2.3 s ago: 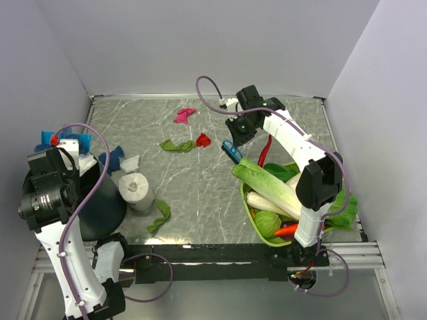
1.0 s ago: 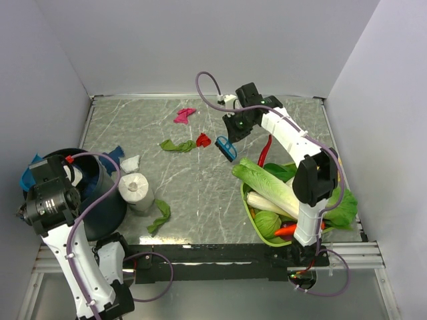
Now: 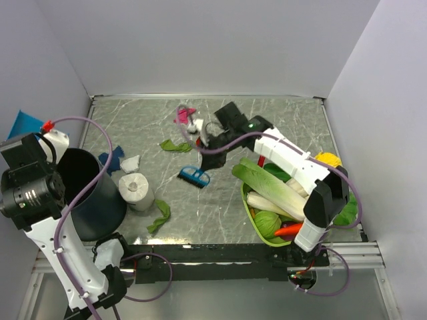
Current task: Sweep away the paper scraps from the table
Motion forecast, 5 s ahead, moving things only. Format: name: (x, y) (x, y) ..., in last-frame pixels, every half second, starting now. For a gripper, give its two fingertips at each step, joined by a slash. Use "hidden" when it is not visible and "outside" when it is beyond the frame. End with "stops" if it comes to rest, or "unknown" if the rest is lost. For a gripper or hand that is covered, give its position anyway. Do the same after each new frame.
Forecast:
blue dustpan: (32, 133) (53, 117) (63, 109) (83, 92) (128, 99) (179, 142) (182, 174) (178, 179) (180, 176) (188, 171) (193, 172)
blue hand brush: (194, 176) (178, 207) (181, 204) (199, 173) (222, 139) (246, 107) (233, 123) (223, 127) (216, 135) (210, 152) (213, 157)
green paper scrap: (177, 145) (177, 145) (177, 145) (177, 145) (177, 145) (177, 145) (177, 145) (177, 145) (180, 146) (188, 146) (197, 145)
green paper scrap: (161, 215) (161, 215) (172, 196) (192, 169) (201, 161) (204, 160) (204, 160) (204, 160) (204, 160) (203, 164) (202, 171)
red paper scrap: (204, 140) (204, 140) hidden hidden (204, 140) (204, 140) (204, 140) (204, 140) (203, 145) (199, 160) (196, 171)
robot's left gripper: (15, 181)/(21, 183) (51, 159)/(56, 159) (54, 155)/(60, 156) (68, 130)/(73, 130) (122, 118)/(125, 120) (157, 162)/(159, 164) (155, 185)/(156, 187) (149, 187)/(151, 190) (151, 184)/(153, 187) (162, 181)/(164, 183) (166, 186)/(168, 188)
robot's right gripper: (202, 169)/(202, 168) (175, 204)/(175, 203) (177, 200)/(178, 199) (209, 167)/(210, 166) (223, 133)/(224, 132) (250, 103)/(251, 102) (236, 118)/(236, 118) (219, 129)/(219, 129) (216, 132)/(216, 131) (210, 151)/(210, 151) (213, 152)/(214, 151)

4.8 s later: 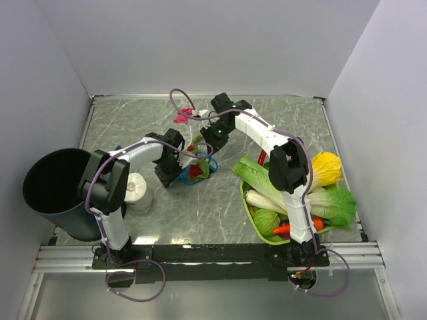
blue dustpan: (192, 172) (193, 172) (193, 173) (193, 173) (190, 174) (194, 160) (179, 136) (136, 131) (88, 134) (58, 154) (36, 162)
blue hand brush: (207, 160) (218, 156) (223, 163) (214, 167) (219, 159) (233, 137) (239, 131) (236, 135) (227, 140) (219, 147) (218, 147)
green paper scrap: (201, 170) (202, 172) (201, 173) (196, 173) (192, 174) (197, 159) (184, 135) (142, 130) (98, 132) (66, 147) (48, 155)
red paper scrap: (195, 171) (197, 171) (197, 171) (191, 171) (187, 173) (190, 159) (174, 136) (128, 133) (78, 138) (51, 157) (37, 165)
robot's left gripper: (166, 185)/(167, 187) (165, 187)/(168, 192) (164, 190)/(167, 193) (165, 188)/(167, 190) (162, 191)/(163, 194) (166, 180)/(168, 183) (153, 160)/(156, 163) (115, 154)/(119, 157) (75, 178)/(81, 179) (54, 200)/(60, 199) (30, 210)/(36, 210)
robot's right gripper: (209, 155)/(210, 155) (226, 145)/(227, 144) (225, 157)/(226, 157) (216, 160)/(216, 160) (220, 155)/(221, 154) (237, 128)/(237, 127) (241, 127)/(242, 126) (239, 128)/(240, 128) (229, 134)/(230, 134) (223, 140)/(223, 139) (222, 141)/(223, 141)

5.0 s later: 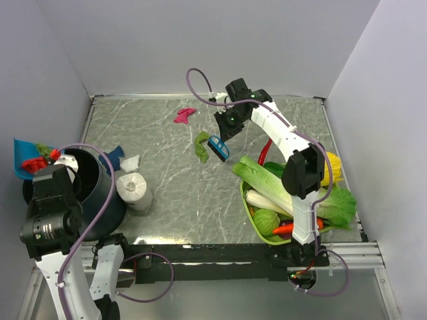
blue dustpan: (37, 162) (27, 164) (17, 166) (4, 144) (5, 140) (5, 134) (4, 130) (8, 123) (8, 123) (4, 129) (2, 137)
blue hand brush: (219, 147) (208, 142) (197, 136) (152, 132) (132, 144) (125, 147) (147, 147) (166, 137) (140, 140) (117, 151) (125, 150)
green paper scrap: (47, 153) (64, 169) (81, 184) (87, 189) stops
red paper scrap: (35, 164) (55, 175) (75, 185) (82, 189) stops
white paper scrap: (130, 163) (130, 163) (130, 163) (130, 163) (130, 163) (130, 163) (141, 158) (172, 148) (174, 147) hidden hidden
robot's left gripper: (33, 208)/(39, 208) (14, 215)/(20, 217) outside/(0, 210) outside outside outside outside outside outside outside outside
robot's right gripper: (222, 141)/(223, 140) (221, 140)/(222, 140) (212, 131)/(213, 131) (162, 125)/(162, 125) (141, 143)/(142, 143) (133, 144)/(134, 144) (153, 145)/(154, 145) (186, 123)/(186, 123) (144, 144)/(145, 145) (125, 147)/(126, 148) (132, 149)/(133, 149)

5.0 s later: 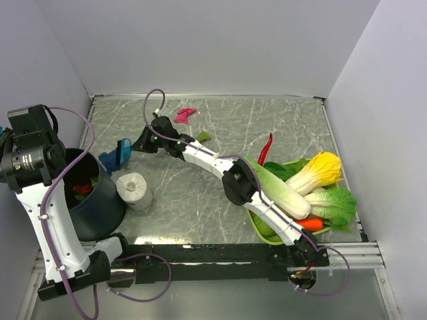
blue dustpan: (2, 137) (1, 136) (3, 133) (22, 85) (108, 69) (184, 142) (183, 179) (178, 179) (172, 165) (178, 169) (185, 170)
blue hand brush: (124, 151) (136, 149) (148, 150) (178, 138) (221, 112) (253, 97) (237, 108) (227, 113) (221, 117) (201, 139) (201, 142)
green paper scrap: (202, 145) (202, 145) (202, 145) (214, 146) (223, 146) stops
dark blue paper scrap: (111, 159) (113, 159) (127, 160) (163, 155) (187, 152) stops
white paper scrap: hidden (174, 147) (174, 147) (197, 144) (212, 141) (212, 141) (212, 141) (212, 141) (211, 143) (201, 153) (199, 157)
robot's left gripper: outside outside outside outside (97, 95)/(101, 98) (157, 175)/(159, 178) (159, 195)/(162, 197) (153, 194)/(155, 196) (144, 175)/(146, 178) (147, 179)/(149, 182) (158, 179)/(160, 182)
robot's right gripper: (131, 149)/(132, 150) (145, 148)/(146, 148) (155, 146)/(156, 147) (211, 135)/(212, 135) (226, 107)/(227, 107) (258, 95)/(260, 95) (241, 106)/(242, 106) (227, 109)/(228, 109) (221, 114)/(222, 113) (203, 137)/(204, 136) (205, 137)/(206, 136)

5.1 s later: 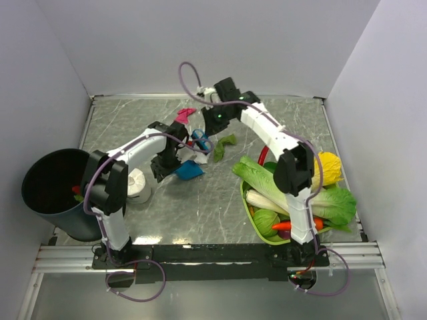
blue dustpan: (186, 169) (178, 171) (179, 163) (192, 167) (199, 167) (199, 165) (180, 145) (154, 126) (121, 118) (96, 121) (78, 116)
blue hand brush: (202, 141) (225, 122) (227, 136) (208, 152) (208, 145) (223, 126) (228, 125) (229, 127) (225, 133) (219, 140) (218, 142)
green paper scrap: (223, 146) (223, 146) (219, 150) (210, 168) (206, 168) (208, 166) (189, 146) (163, 127) (131, 117) (107, 118) (91, 112)
dark blue paper scrap: (187, 152) (185, 154) (185, 154) (191, 161) (191, 162) (191, 160) (172, 141) (146, 123) (112, 114) (85, 117) (67, 111)
white paper scrap: (199, 157) (199, 157) (201, 157) (201, 166) (194, 174) (195, 171) (177, 154) (152, 138) (123, 131) (103, 134) (89, 129)
robot's left gripper: (157, 180)/(159, 182) (149, 182)/(151, 185) (148, 173)/(150, 176) (165, 177)/(167, 180) (172, 181)/(173, 183) (173, 178)/(174, 180) (161, 163)/(164, 165) (138, 153)/(141, 155) (91, 150)/(96, 152) (83, 163)/(88, 163) (80, 156)/(85, 156)
robot's right gripper: (207, 135)/(207, 134) (228, 118)/(229, 118) (228, 132)/(229, 132) (209, 146)/(210, 146) (211, 139)/(212, 138) (226, 120)/(227, 120) (233, 119)/(235, 119) (232, 122)/(233, 122) (230, 126)/(230, 126) (219, 134)/(220, 134) (220, 137)/(221, 137)

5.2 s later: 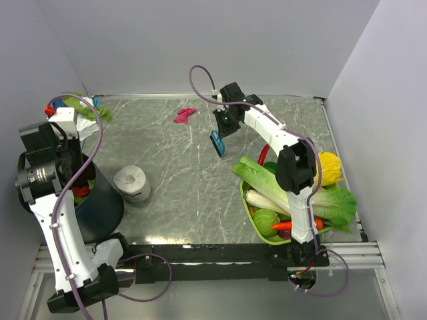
blue dustpan: (73, 113) (49, 134) (22, 159) (11, 181) (12, 183) (13, 146) (15, 98) (38, 101) (61, 104) (99, 105) (147, 102)
blue hand brush: (218, 143) (218, 144) (218, 147) (216, 151) (215, 152) (210, 146) (200, 131) (193, 125) (187, 120) (195, 120) (209, 120)
green paper scrap: (87, 109) (60, 127) (35, 147) (21, 162) (18, 165) hidden (68, 199) (68, 199) (68, 199) hidden hidden
pink paper scrap: (184, 115) (184, 115) (184, 115) (184, 115) (184, 115) (184, 115) (184, 116) (185, 118) (185, 120) (191, 130) (198, 142)
dark blue paper scrap: (62, 109) (36, 133) (10, 159) (6, 176) (7, 175) hidden (79, 192) stops
white paper scrap: (85, 127) (67, 144) (48, 160) (39, 170) (51, 181) (77, 196) (79, 202) (79, 202) (79, 202) hidden hidden
robot's left gripper: (74, 156)/(80, 156) (57, 178)/(63, 176) (44, 199)/(50, 196) (22, 222)/(29, 220) outside/(4, 223) outside (8, 139)/(15, 140) (45, 144)/(51, 144) (55, 148)/(61, 148) (70, 135)/(75, 136) (129, 129)/(132, 132)
robot's right gripper: (220, 137)/(221, 137) (220, 138)/(221, 137) (221, 140)/(221, 140) (219, 143)/(219, 143) (218, 145)/(219, 145) (215, 145)/(216, 145) (209, 121)/(210, 120) (198, 102)/(198, 101) (187, 115)/(187, 114) (201, 131)/(201, 130) (225, 117)/(225, 116)

